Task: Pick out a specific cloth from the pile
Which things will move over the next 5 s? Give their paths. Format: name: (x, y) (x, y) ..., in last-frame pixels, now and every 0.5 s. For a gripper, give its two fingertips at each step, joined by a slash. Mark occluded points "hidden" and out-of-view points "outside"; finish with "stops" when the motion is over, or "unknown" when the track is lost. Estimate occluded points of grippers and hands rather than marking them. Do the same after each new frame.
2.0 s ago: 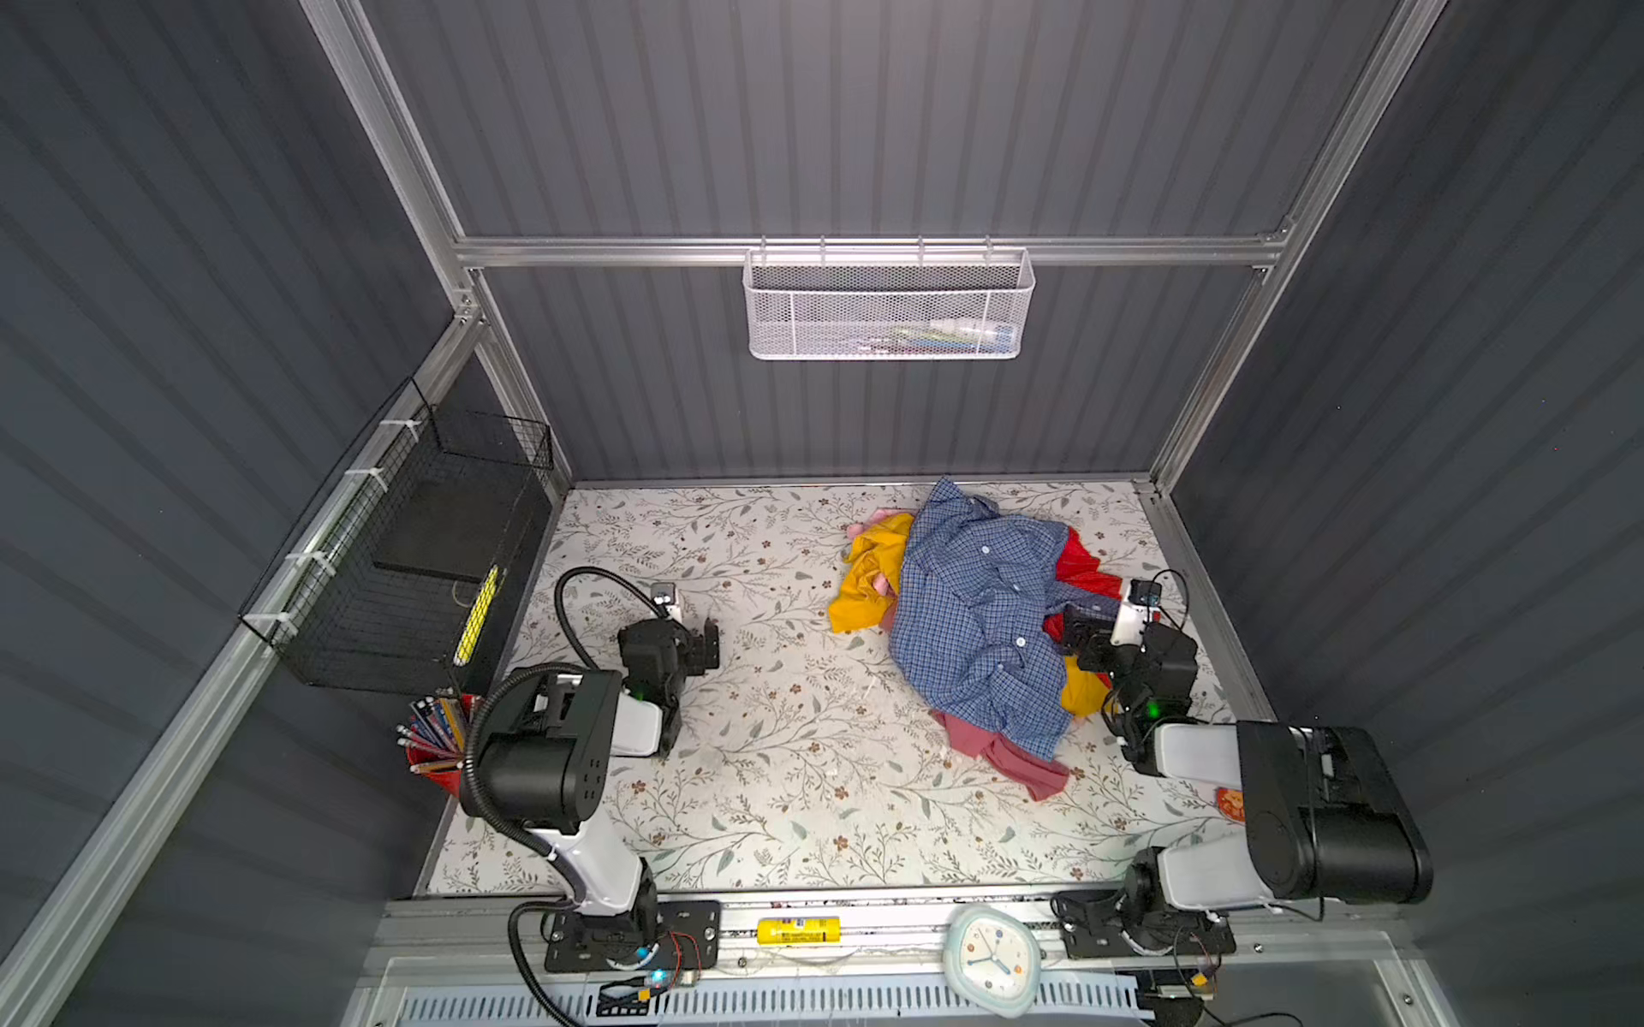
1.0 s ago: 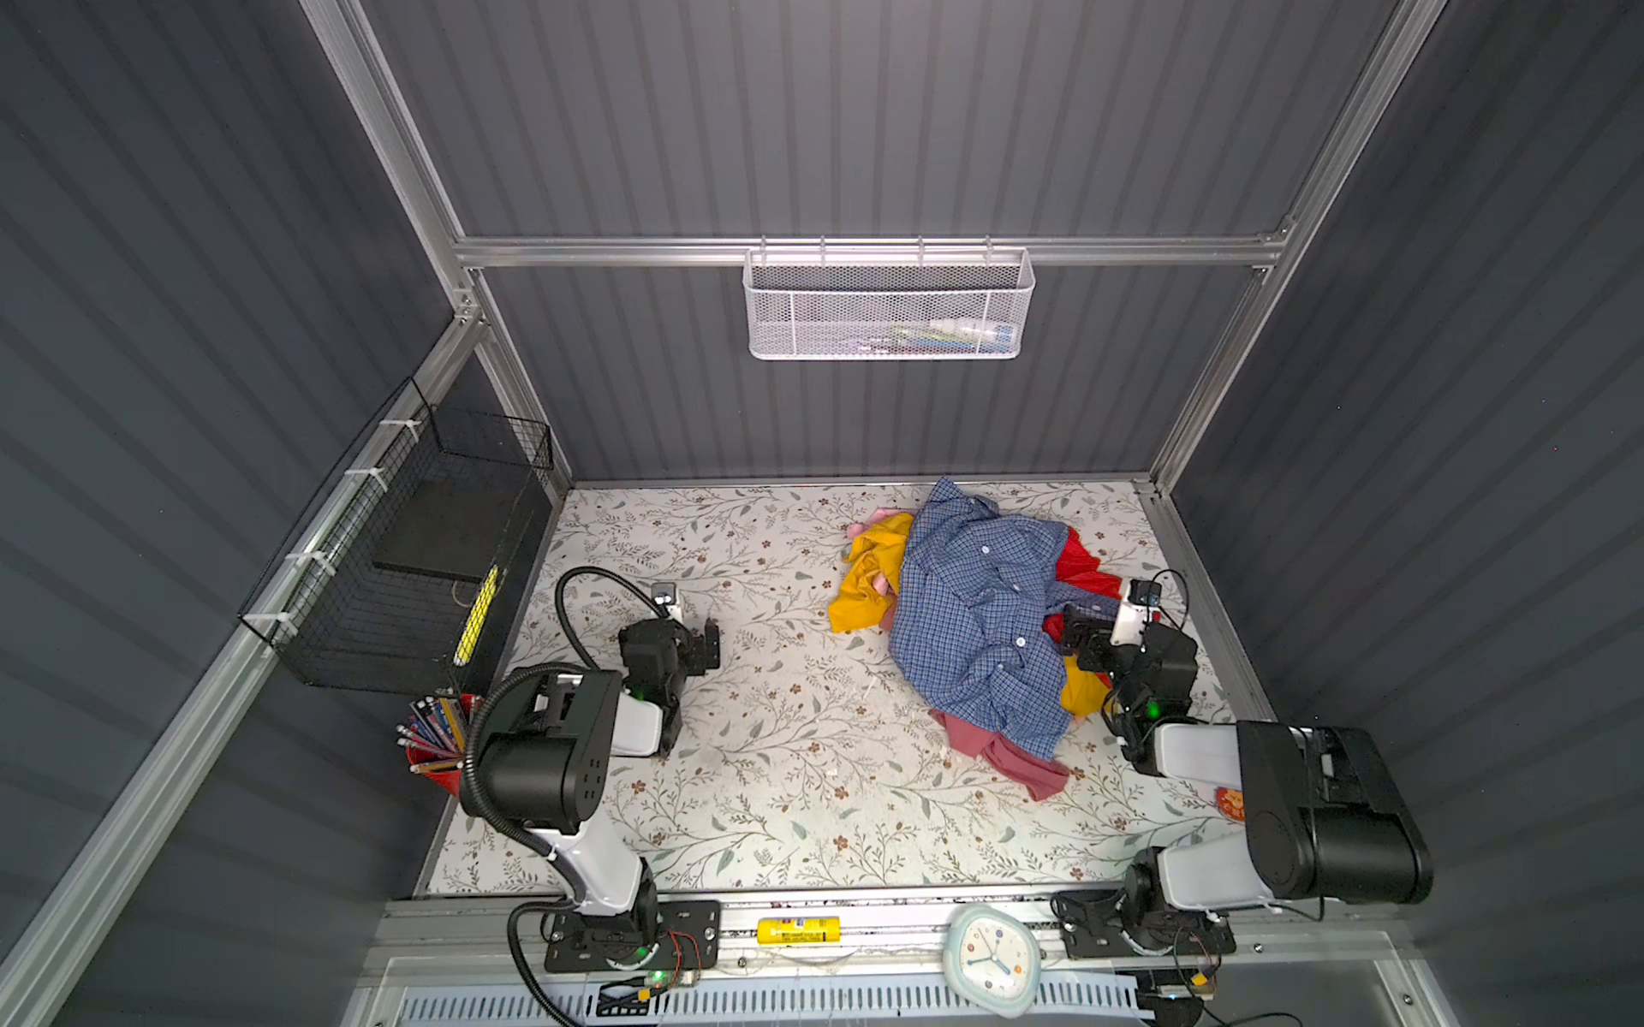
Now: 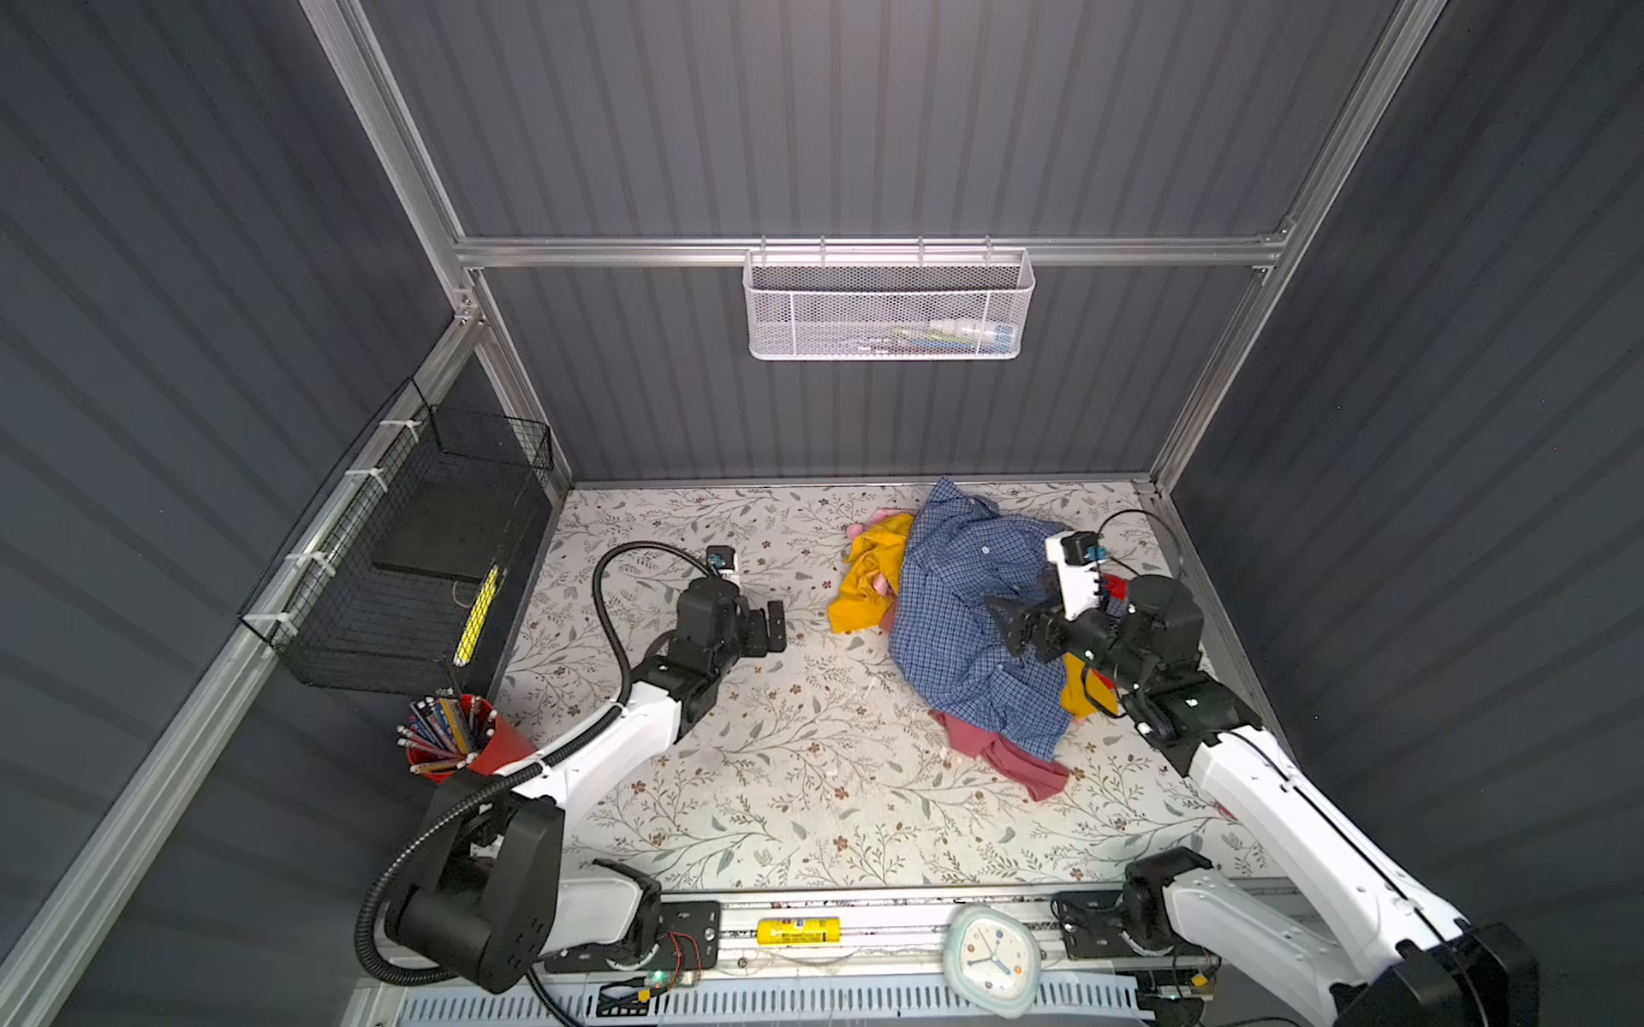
blue checked shirt: (986, 611) (986, 611) (986, 611) (987, 611) (991, 606) (990, 592) (958, 571) (944, 528) (971, 535) (1009, 592) (1001, 591)
robot's left gripper: (719, 605)/(782, 606) (745, 629)/(807, 632) (729, 632)/(793, 633) (721, 635)/(785, 636) (720, 637)/(785, 637) (725, 639)/(789, 641) (742, 636)/(805, 641) (770, 621)/(830, 630) (770, 619)/(831, 628) (775, 626)/(834, 636) (791, 627)/(849, 640)
robot's right gripper: (987, 598)/(1037, 576) (916, 677)/(952, 636) (908, 704)/(927, 660) (916, 673)/(921, 661) (918, 650)/(920, 647) (926, 594)/(928, 591) (963, 489)/(966, 486) (962, 397)/(965, 394) (1046, 424)/(1049, 422) (1116, 520)/(1118, 521) (1065, 511)/(1083, 516)

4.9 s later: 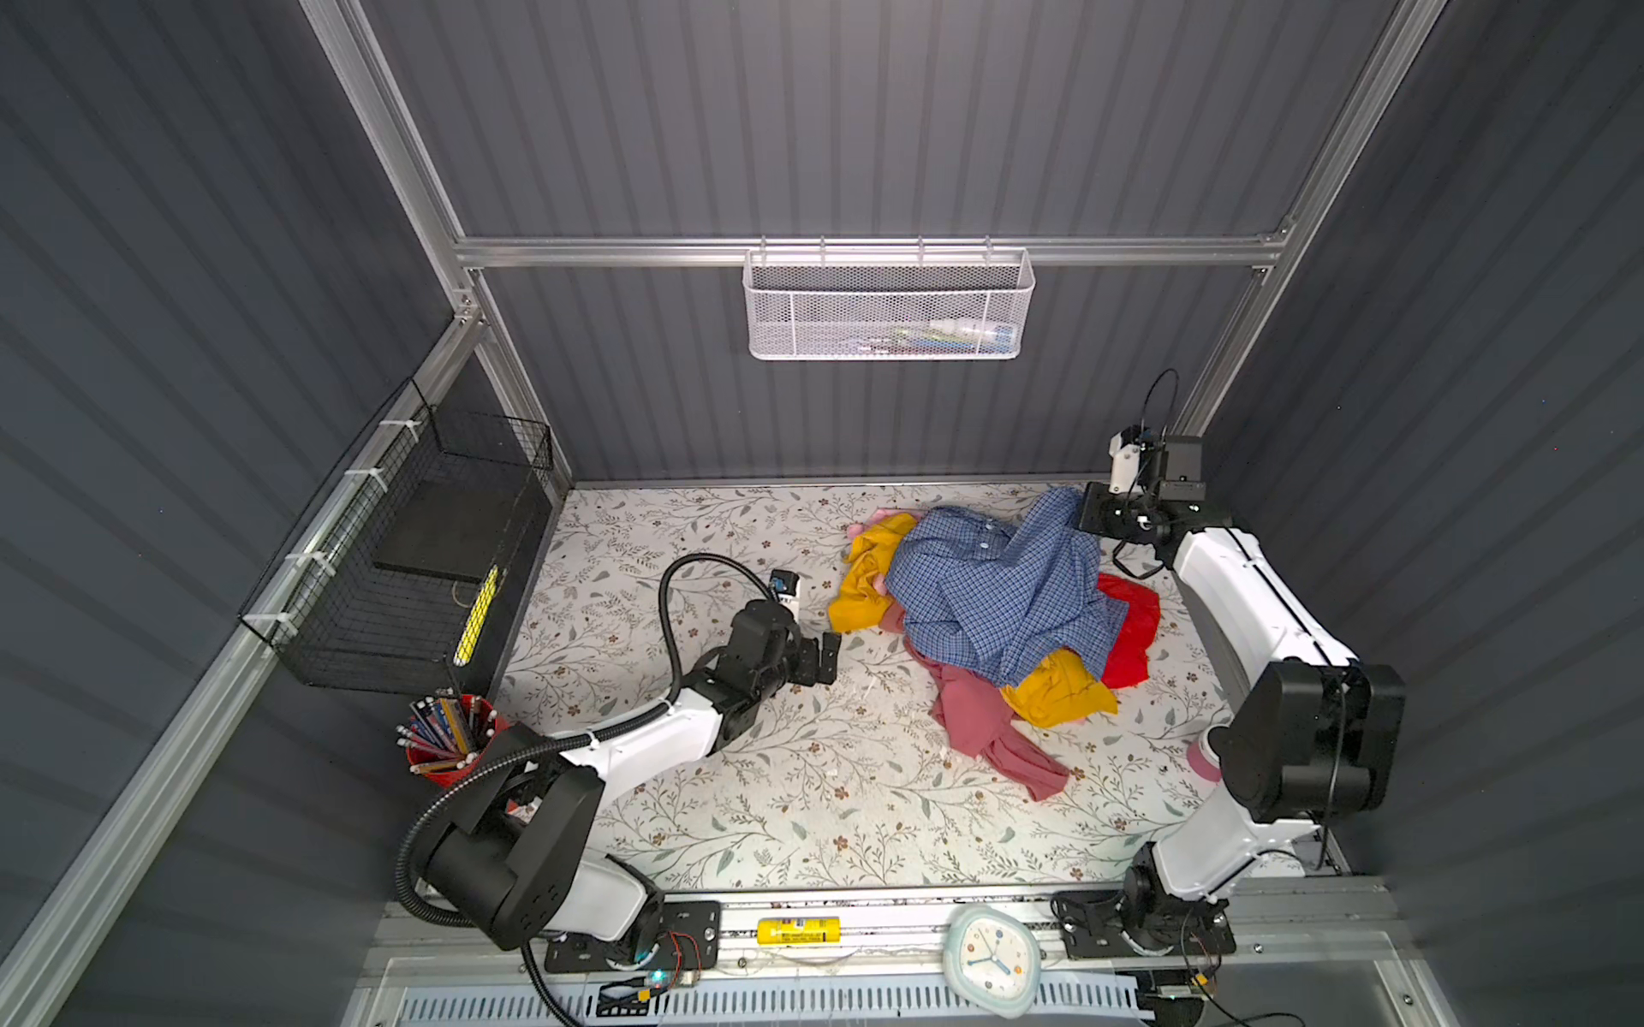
robot's left gripper: (782, 628)/(840, 639) (801, 622)/(860, 639) (929, 521)/(991, 557) (986, 584)/(1034, 632) (962, 572)/(1014, 617) (959, 573)/(1011, 618) (956, 573)/(1009, 619) (956, 573)/(1009, 619) (936, 574)/(991, 618) (893, 570)/(953, 607) (842, 561)/(909, 590)
robot's right gripper: (1080, 506)/(1083, 507) (1053, 546)/(1112, 561) (1119, 559)/(1182, 587) (1084, 594)/(1122, 631) (1061, 593)/(1097, 627) (1082, 599)/(1127, 635) (1069, 610)/(1109, 645) (1070, 604)/(1102, 631) (1065, 587)/(1085, 603) (1058, 586)/(1060, 587) (1048, 514)/(1049, 515)

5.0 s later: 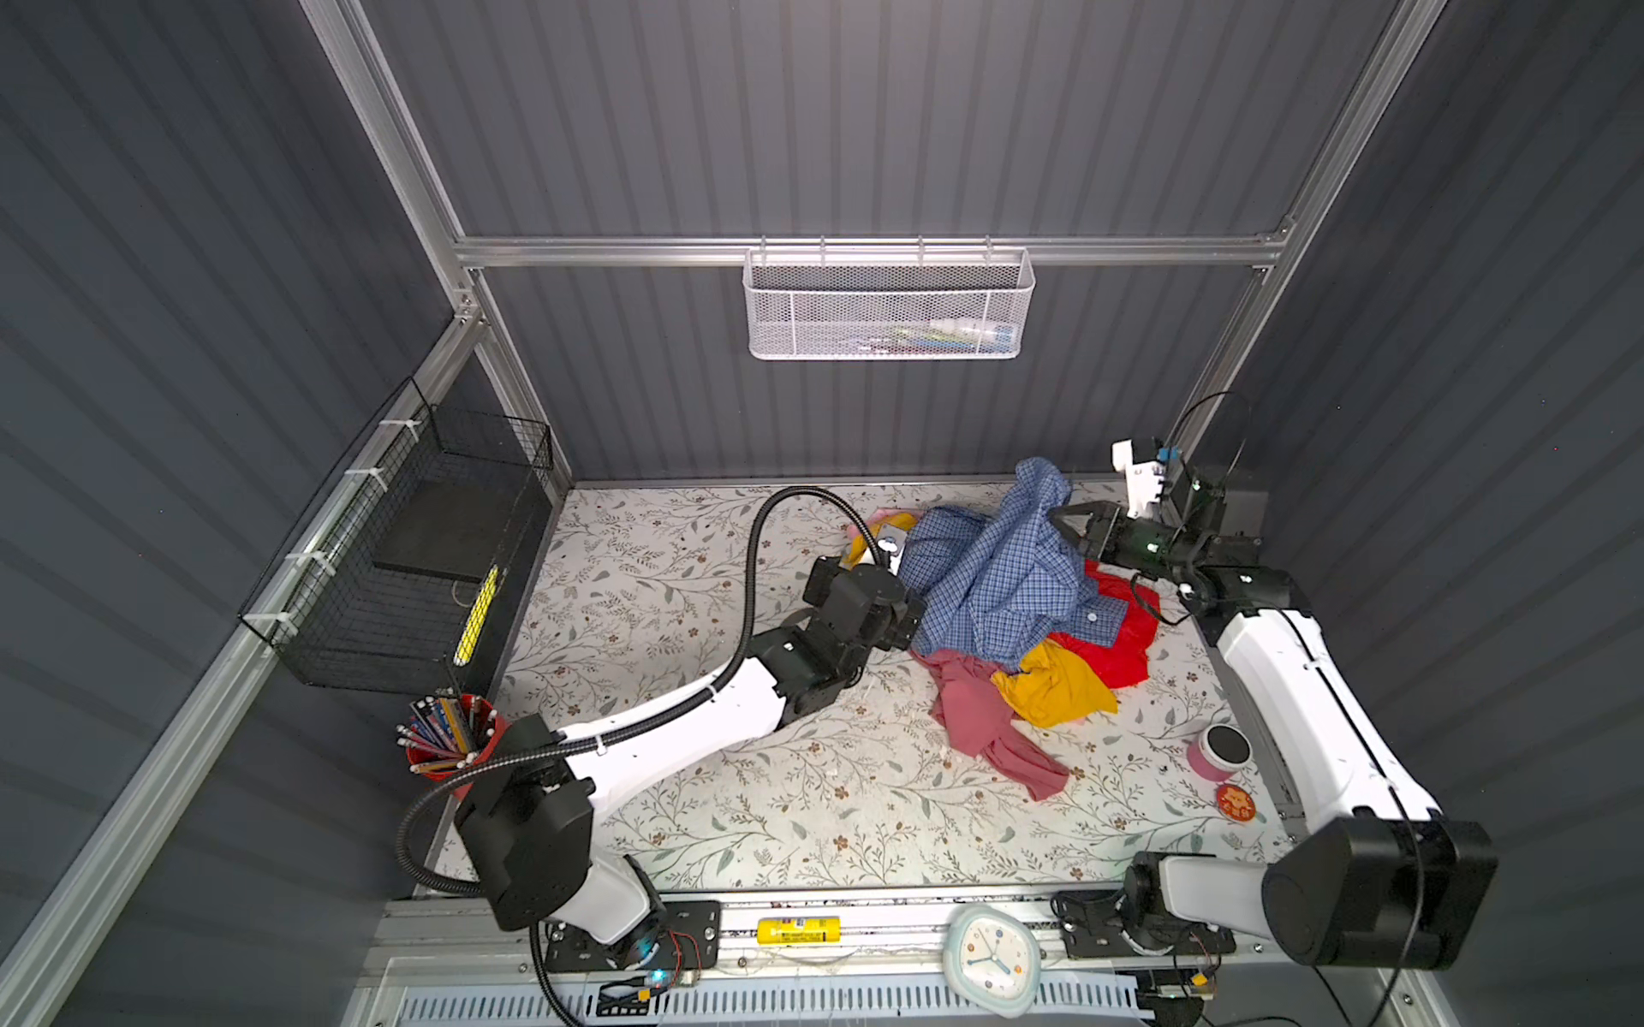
blue checked shirt: (1002, 573) (961, 521) (891, 529) (925, 549) (942, 543) (816, 503) (695, 468) (620, 462) (634, 511) (655, 556) (673, 597)
robot's left gripper: (842, 561)/(909, 590) (751, 562)/(827, 578) (756, 565)/(832, 590) (851, 510)/(920, 537) (901, 460)/(905, 461) (761, 357)/(765, 358) (656, 310)/(660, 312) (565, 322)/(570, 323) (616, 408)/(620, 409) (650, 470)/(654, 470) (650, 553)/(653, 553)
robot's right gripper: (1048, 514)/(1049, 515) (948, 423)/(949, 423) (806, 386)/(808, 385) (834, 436)/(836, 436) (897, 476)/(899, 475) (943, 485)/(993, 478) (970, 523)/(1025, 519) (976, 545)/(1032, 540) (977, 556)/(1035, 551) (981, 562)/(1039, 557) (981, 572)/(1039, 567)

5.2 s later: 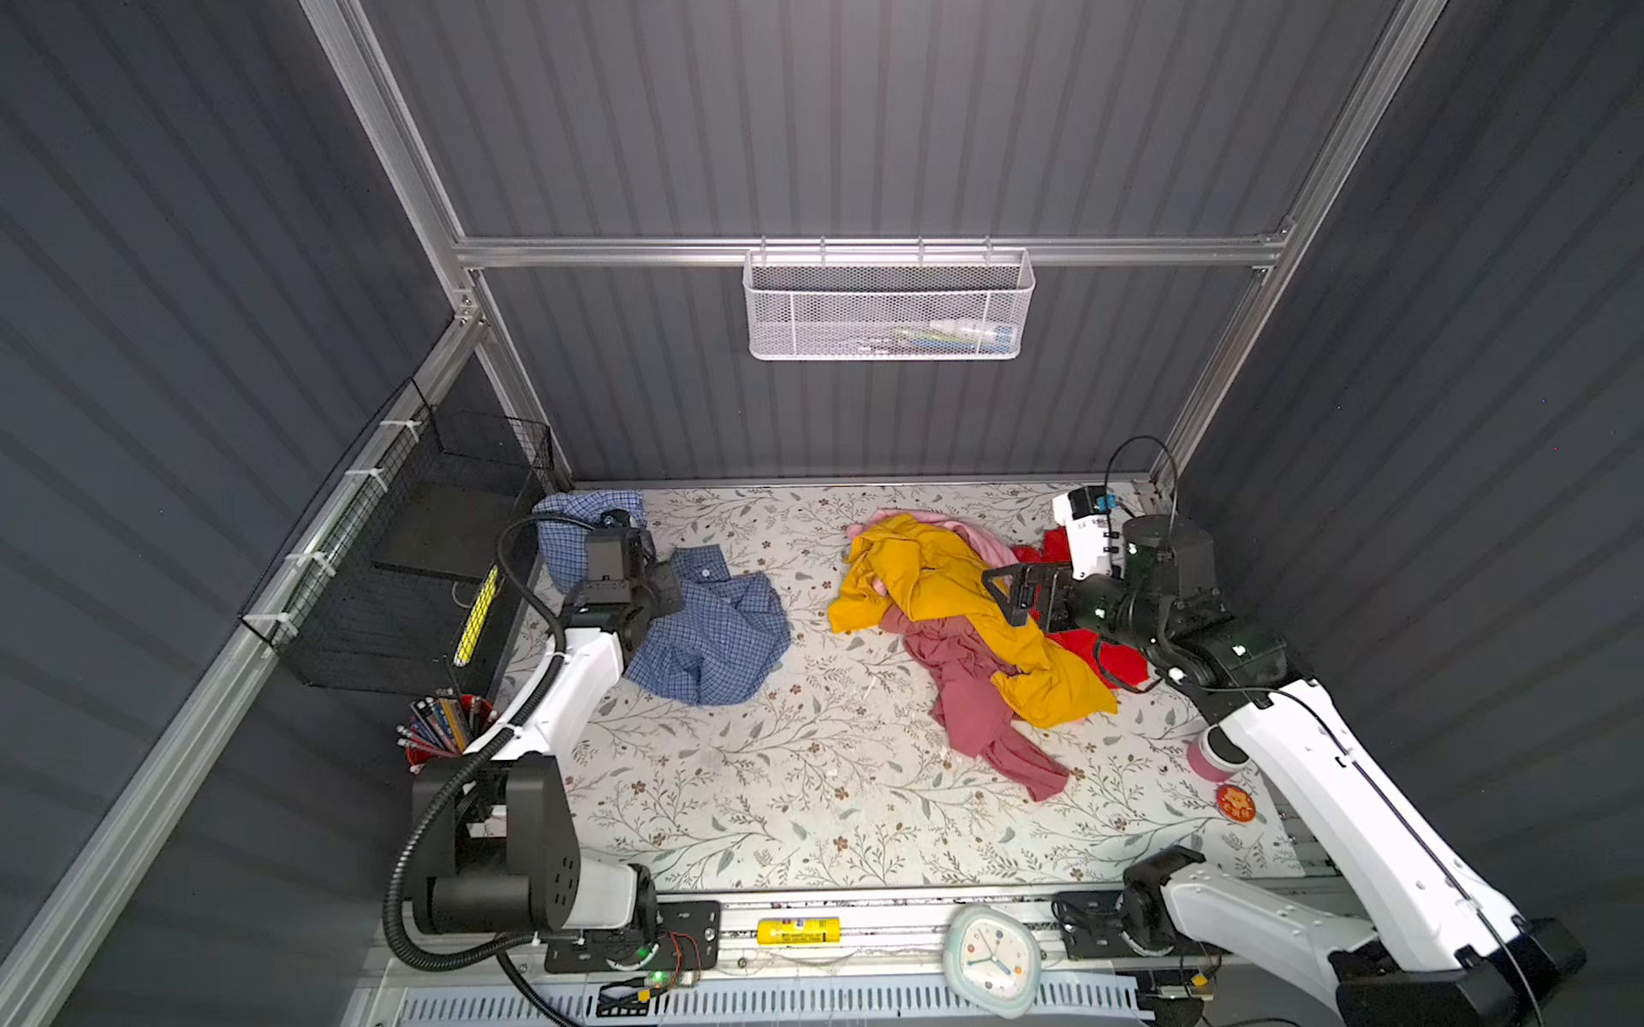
blue checked shirt: (678, 608) (676, 616) (686, 619) (684, 597) (709, 613) (719, 642) (728, 646) (740, 650) (737, 644) (737, 634) (732, 617)
robot's left gripper: (655, 581)/(658, 580) (668, 625)/(671, 624) (693, 621)/(697, 620) (687, 589)/(691, 589) (722, 651)/(733, 660) (703, 631)/(743, 653) (699, 641)/(746, 667) (713, 608)/(778, 635) (739, 643)/(793, 671) (751, 647)/(771, 652) (749, 633)/(756, 635)
robot's right gripper: (984, 576)/(1042, 571) (990, 583)/(1048, 579) (989, 586)/(1047, 583) (990, 591)/(1047, 587) (993, 599)/(1051, 594) (997, 600)/(1056, 594) (1009, 595)/(1068, 590) (1011, 597)/(1071, 591) (1014, 603)/(1075, 596) (1027, 605)/(1090, 598) (1029, 604)/(1093, 597)

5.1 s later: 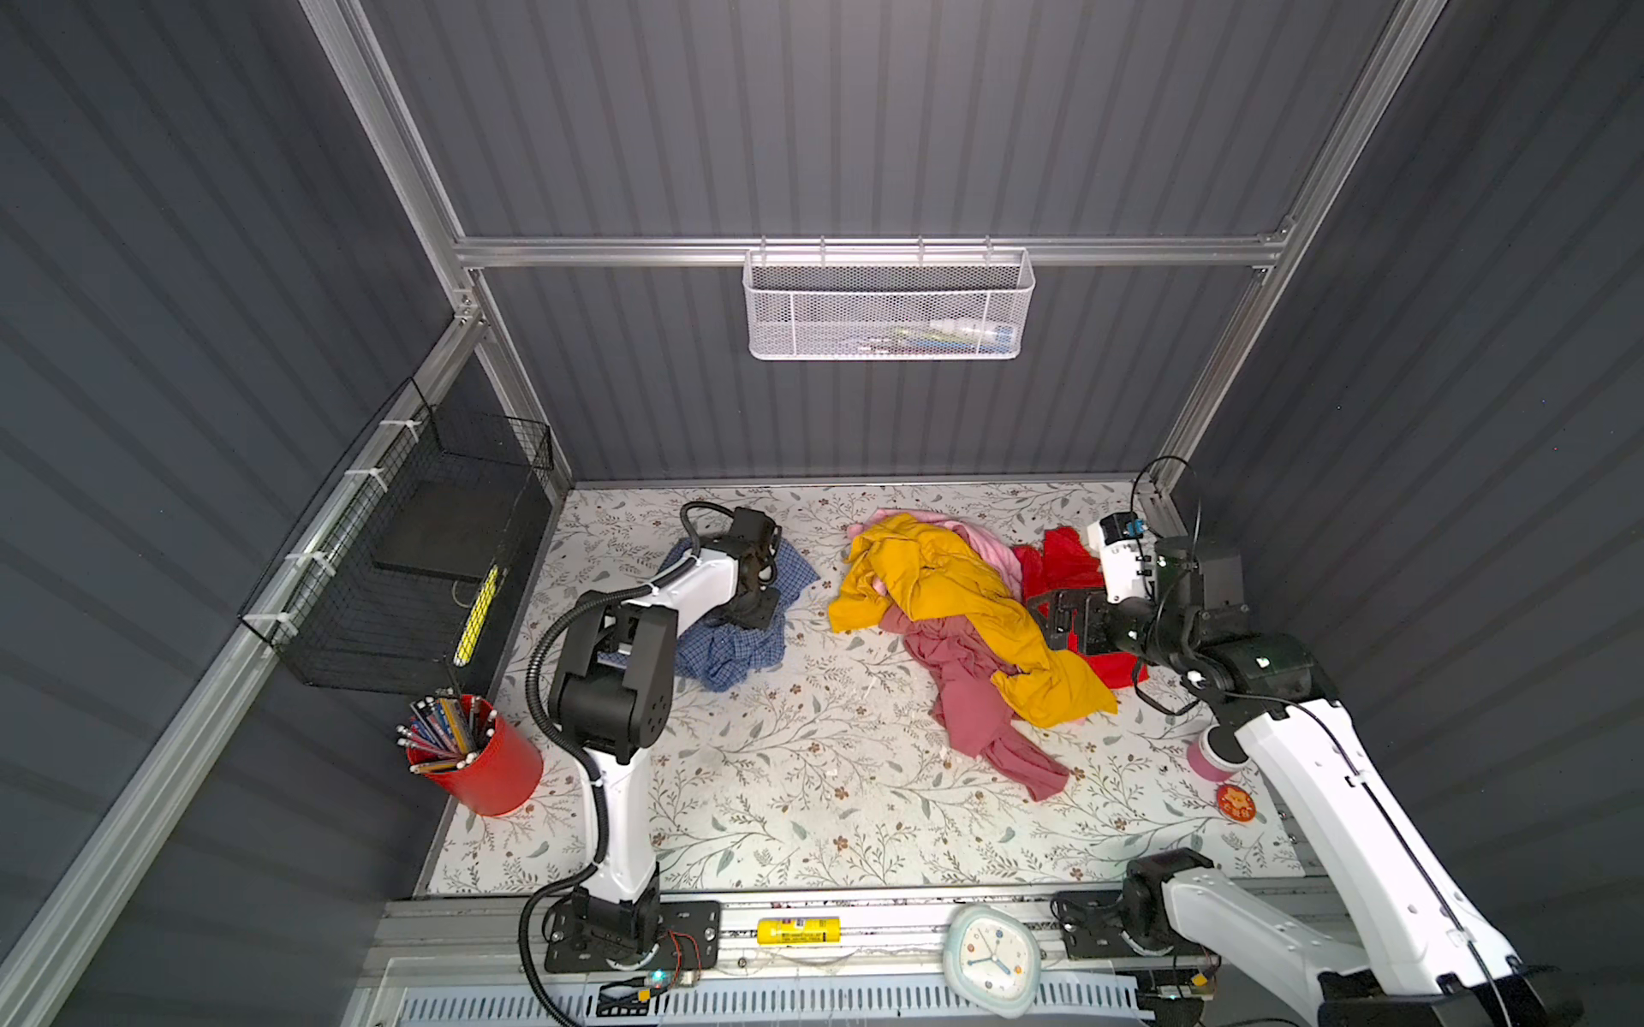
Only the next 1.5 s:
blue checked shirt: (729, 611) (715, 581) stops
robot's left gripper: (744, 615)/(750, 618) (734, 584)/(742, 589) (676, 565)/(737, 584) (638, 647)/(700, 650)
robot's right gripper: (1030, 603)/(1094, 597) (1028, 622)/(1092, 613) (1039, 636)/(1105, 627) (1061, 625)/(1125, 627)

